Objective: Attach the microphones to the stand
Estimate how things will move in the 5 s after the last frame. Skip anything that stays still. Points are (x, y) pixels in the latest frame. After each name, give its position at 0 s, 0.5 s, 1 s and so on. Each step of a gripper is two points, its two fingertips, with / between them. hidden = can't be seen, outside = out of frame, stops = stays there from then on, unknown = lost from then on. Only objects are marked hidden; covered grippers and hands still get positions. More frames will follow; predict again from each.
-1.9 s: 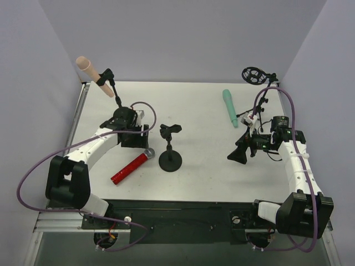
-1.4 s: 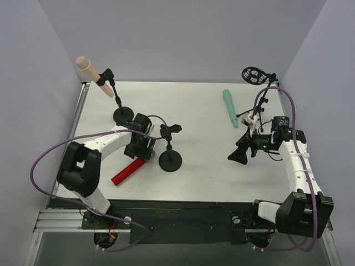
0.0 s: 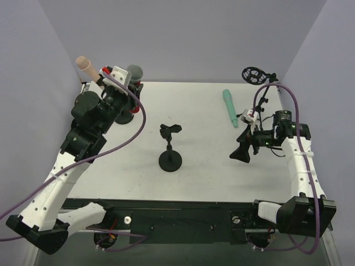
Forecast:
red glitter microphone: (135, 88) (185, 77) (201, 90) (211, 98) (209, 100) (220, 116) (223, 121) (223, 123) stops
robot's left gripper: (132, 79)/(142, 84) (193, 70)/(201, 76) (207, 81)/(214, 85) (211, 89)/(217, 91) (210, 93)/(216, 95) (168, 100)/(175, 106) (151, 119)/(163, 132) (144, 118)/(156, 129) (158, 121)/(164, 137) (166, 123)/(169, 139) (169, 127)/(170, 132)
robot's right gripper: (230, 156)/(236, 140) (230, 133)/(238, 111) (224, 129)/(233, 108) (216, 133)/(224, 113) (214, 126)/(217, 119) (221, 142)/(223, 136) (223, 143)/(225, 137) (222, 144)/(223, 138) stops

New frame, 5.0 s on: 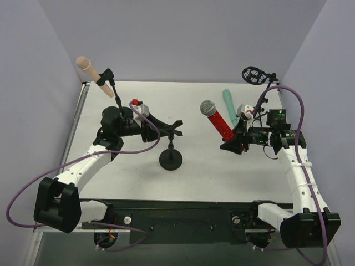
red glitter microphone: (222, 125) (189, 120) (183, 122) (180, 123) (178, 126) (176, 127) (172, 123) (166, 117) (164, 115) (166, 118) (175, 121)
robot's left gripper: (169, 127)/(170, 132) (168, 128)/(170, 135) (167, 127)/(169, 135) (167, 128)/(169, 135) (167, 129)/(168, 133) (165, 128)/(167, 133) (163, 127)/(166, 131) (157, 121)/(161, 124) (154, 120)/(161, 123) (161, 125)/(169, 132) (160, 126)/(168, 134)
robot's right gripper: (220, 145)/(222, 139) (197, 139)/(197, 132) (188, 143)/(187, 137) (184, 146)/(182, 140) (183, 148)/(182, 143) (180, 150)/(179, 144) (176, 148)/(175, 143) (166, 140)/(166, 135) (162, 138)/(162, 134) (164, 145)/(165, 136) (177, 145)/(178, 133)

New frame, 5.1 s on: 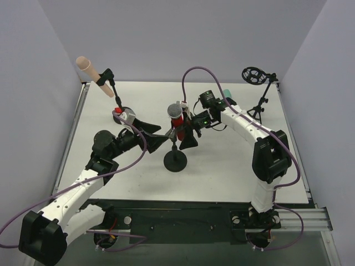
red glitter microphone: (178, 121) (183, 123) (183, 123) (183, 123) (183, 123) (183, 123) (183, 123) (181, 119) (137, 100) (98, 95) (100, 95)
black round-base clip stand: (175, 152) (177, 152) (177, 152) (177, 152) (177, 152) (177, 152) (177, 152) (174, 149) (141, 131) (112, 125) (112, 125)
robot's left gripper: (160, 127)/(168, 136) (162, 134)/(169, 145) (168, 145)/(177, 157) (168, 143)/(178, 155) (170, 140)/(179, 150) (168, 139)/(178, 149) (173, 138)/(179, 145) (179, 139)/(179, 139) (139, 118)/(140, 118) (105, 116)/(106, 115) (99, 112)/(112, 111)
robot's right gripper: (180, 148)/(179, 135) (188, 149)/(186, 135) (199, 146)/(199, 130) (211, 161)/(216, 144) (224, 156)/(232, 142) (225, 159)/(232, 145) (227, 162)/(231, 147) (229, 163)/(228, 146) stops

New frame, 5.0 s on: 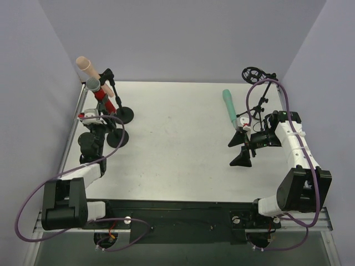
mint green microphone: (230, 108) (230, 108) (230, 108) (230, 108) (230, 108) (230, 108) (230, 108) (230, 108) (223, 113) (218, 120) (214, 130)
robot's left gripper: (100, 112)/(112, 111) (90, 116)/(106, 113) (126, 127)/(140, 130) (130, 132)/(143, 135) (130, 132)/(144, 136) (130, 132)/(143, 136) (129, 131)/(142, 134) (130, 131)/(143, 134) stops
robot's right gripper: (230, 164)/(228, 146) (230, 162)/(229, 145) (241, 148)/(258, 136) (243, 134)/(266, 131) (236, 130)/(256, 125) (233, 122)/(246, 118) (227, 115)/(236, 112) (230, 117)/(236, 115) (227, 120)/(232, 118) (221, 137)/(226, 134) (219, 143)/(224, 141)

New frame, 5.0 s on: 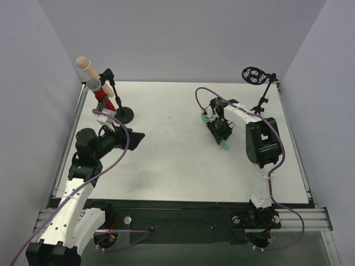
mint green microphone: (214, 130) (204, 124) (201, 135) (206, 131) (205, 133) (205, 134) (204, 135) (198, 132) (174, 136) (156, 138) (155, 136)
robot's left gripper: (132, 129)/(144, 133) (155, 134)/(163, 135) (183, 135)/(190, 131) (190, 133)/(195, 130) (197, 128)/(200, 127) (201, 128)/(204, 126) (202, 130)/(205, 129) (193, 125)/(195, 125) (161, 118)/(165, 123) (155, 133)/(160, 138) (154, 131)/(159, 136)
robot's right gripper: (219, 143)/(224, 141) (212, 141)/(215, 138) (210, 153)/(212, 150) (213, 150)/(215, 147) (212, 152)/(213, 149) (211, 153)/(213, 150) (211, 154)/(213, 151) (216, 151)/(222, 144) (257, 114)/(275, 109) (263, 96)/(283, 94) (257, 94)/(266, 93)

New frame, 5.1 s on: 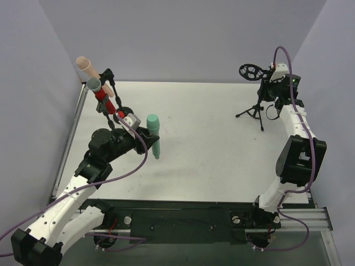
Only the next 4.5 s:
mint green microphone: (154, 136) (153, 135) (152, 135) (152, 135) (152, 135) (148, 126) (141, 110) (150, 97) (185, 94) (199, 102)
black tripod stand with shock mount: (257, 94) (255, 96) (192, 133) (192, 138) (196, 142) stops
robot's left gripper: (153, 131)/(158, 136) (152, 130)/(157, 135) (152, 130)/(157, 135) (151, 130)/(156, 135) (152, 131)/(157, 135) (149, 125)/(154, 130) (146, 111)/(151, 116) (138, 83)/(144, 88) (185, 88)/(191, 94) (199, 96)/(205, 103)
robot's right gripper: (259, 92)/(266, 91) (257, 90)/(259, 90) (191, 123)/(192, 122) (190, 140)/(192, 134) (201, 149)/(205, 135) (220, 155)/(226, 138) (232, 149)/(244, 136) (235, 149)/(249, 143) (237, 147)/(252, 141) (237, 147)/(253, 141)

